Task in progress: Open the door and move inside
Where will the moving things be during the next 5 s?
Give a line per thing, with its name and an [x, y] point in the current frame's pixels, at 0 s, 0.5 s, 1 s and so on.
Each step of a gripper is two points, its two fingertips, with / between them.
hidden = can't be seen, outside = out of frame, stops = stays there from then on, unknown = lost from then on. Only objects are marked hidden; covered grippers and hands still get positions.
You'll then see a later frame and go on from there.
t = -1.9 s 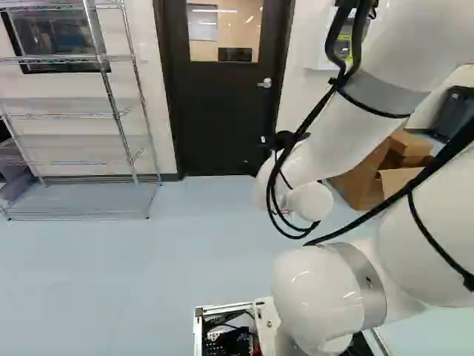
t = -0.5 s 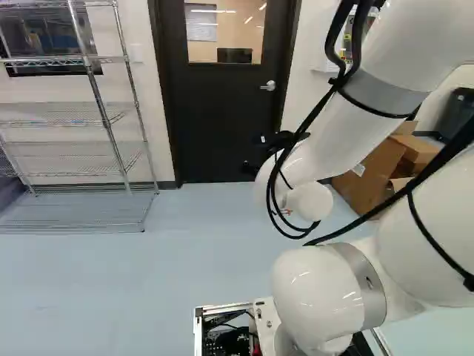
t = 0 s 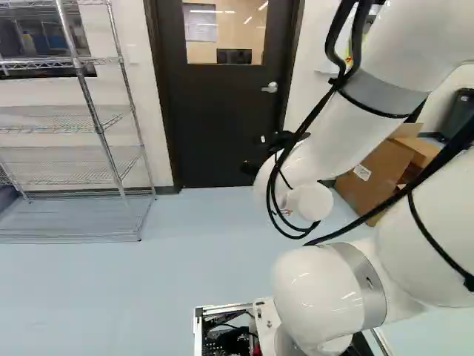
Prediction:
black door with window: [222, 90] [222, 93] [210, 96] [199, 98] [198, 101] [197, 103] [197, 105] [195, 108] [192, 112] [188, 116] [186, 119]

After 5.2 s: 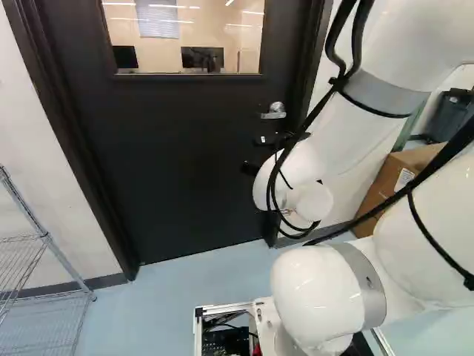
robot's right gripper: [245, 161]/[277, 160] [245, 153]/[276, 151] [243, 141]/[275, 140] [241, 130]/[272, 129] [239, 120]/[270, 119] [237, 109]/[268, 109] [236, 105]/[266, 105] [235, 108]/[265, 107] [234, 116]/[264, 115] [234, 124]/[263, 123] [234, 132]/[262, 131]

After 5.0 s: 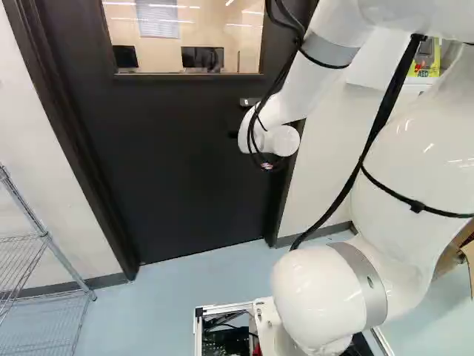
robot's right gripper: [234, 132]/[262, 131] [234, 135]/[262, 134] [238, 130]/[268, 129] [240, 122]/[271, 121] [241, 113]/[272, 113] [243, 103]/[275, 103] [244, 104]/[274, 104] [244, 113]/[273, 113] [243, 121]/[272, 121] [243, 129]/[271, 129] [243, 133]/[271, 133]

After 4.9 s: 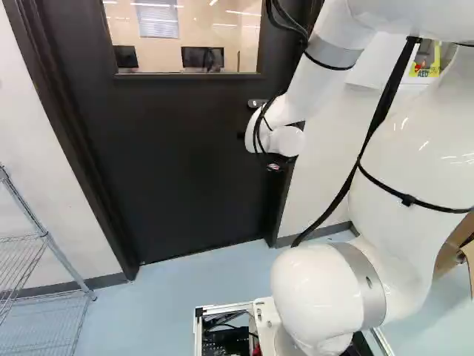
black door with window: [184, 117] [184, 117] [184, 117] [182, 115] [179, 114] [176, 112] [172, 111] [169, 110] [165, 109] [159, 108] [157, 108]
robot's right gripper: [242, 133]/[270, 133] [246, 131]/[274, 134] [247, 128]/[273, 135] [241, 125]/[265, 133] [234, 122]/[258, 130] [230, 120]/[252, 128] [224, 118]/[246, 125] [215, 117]/[237, 124] [201, 118]/[224, 122] [193, 118]/[216, 120] [194, 119]/[216, 121]

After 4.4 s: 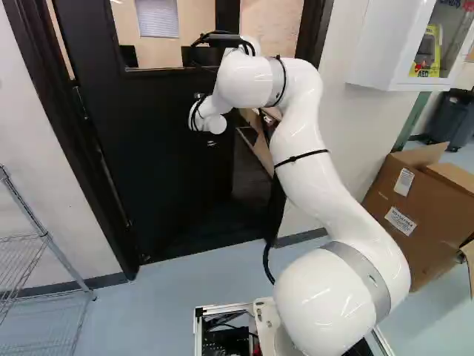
robot's right gripper: [193, 118]/[216, 120] [193, 119]/[216, 120] [196, 121]/[220, 123] [201, 124]/[225, 125] [205, 128]/[230, 127] [209, 132]/[234, 129] [214, 136]/[239, 132] [221, 140]/[247, 135] [230, 143]/[257, 138] stops

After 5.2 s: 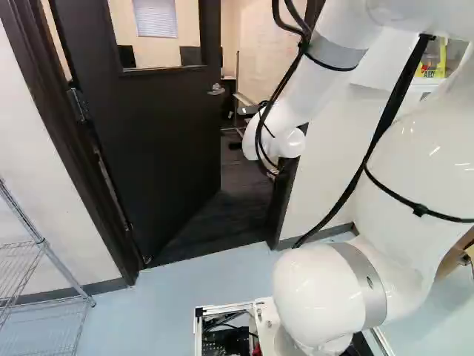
black door with window: [152, 108] [153, 110] [154, 113] [158, 116] [167, 119] [173, 122] [179, 125] stops
robot's right gripper: [233, 144]/[260, 139] [233, 144]/[260, 139] [233, 144]/[260, 139] [233, 144]/[260, 139] [233, 144]/[260, 139] [233, 144]/[260, 139] [233, 144]/[260, 139] [232, 144]/[260, 139] [230, 142]/[257, 138] [224, 140]/[250, 135] [221, 136]/[247, 133]

